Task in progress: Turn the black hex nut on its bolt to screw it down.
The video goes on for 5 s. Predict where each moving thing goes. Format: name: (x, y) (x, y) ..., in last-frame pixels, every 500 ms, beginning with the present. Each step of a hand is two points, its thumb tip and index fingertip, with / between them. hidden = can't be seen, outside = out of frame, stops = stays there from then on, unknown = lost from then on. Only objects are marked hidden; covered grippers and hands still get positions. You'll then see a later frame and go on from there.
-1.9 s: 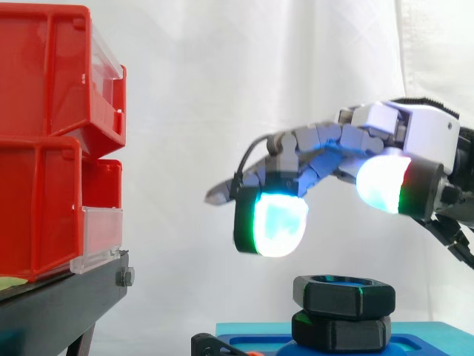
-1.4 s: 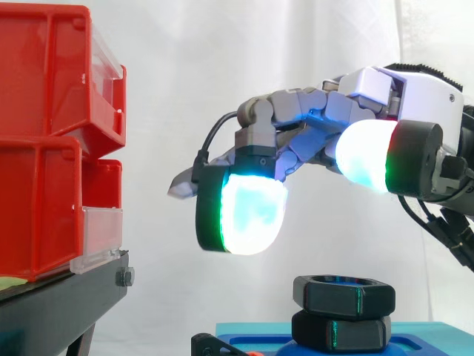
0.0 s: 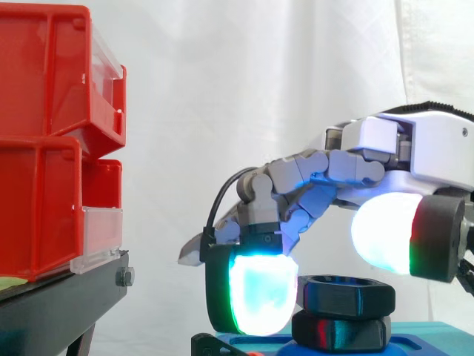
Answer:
five-fingered robot hand: (379, 245)/(259, 329) (384, 257)/(266, 330) (383, 253)/(266, 315) (379, 238)/(270, 302) (373, 213)/(271, 290) (368, 197)/(272, 285) (371, 220)/(269, 307) (373, 242)/(266, 328) (374, 249)/(264, 331) (373, 233)/(265, 304) (371, 218)/(266, 278)

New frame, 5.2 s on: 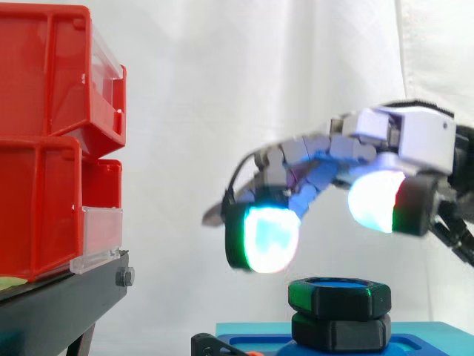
five-fingered robot hand: (370, 211)/(267, 267) (364, 202)/(256, 265) (374, 243)/(263, 320) (380, 292)/(271, 346) (384, 321)/(252, 336) (395, 324)/(236, 324) (411, 323)/(233, 320) (419, 324)/(230, 316) (402, 336)/(236, 313) (406, 352)/(248, 325) (413, 354)/(261, 331)

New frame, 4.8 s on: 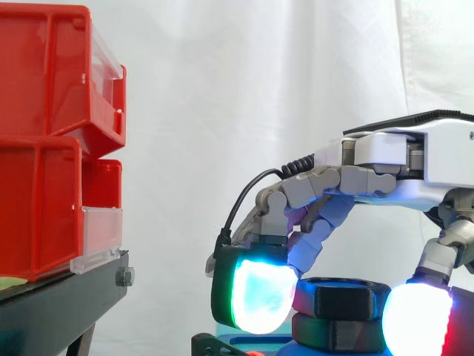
five-fingered robot hand: (410, 353)/(256, 328) (416, 355)/(267, 335) (408, 353)/(273, 333) (407, 354)/(271, 332) (404, 300)/(256, 291) (441, 234)/(303, 240) (456, 198)/(329, 208) (464, 169)/(349, 181) (472, 139)/(370, 154) (473, 122)/(371, 120) (473, 117)/(372, 106)

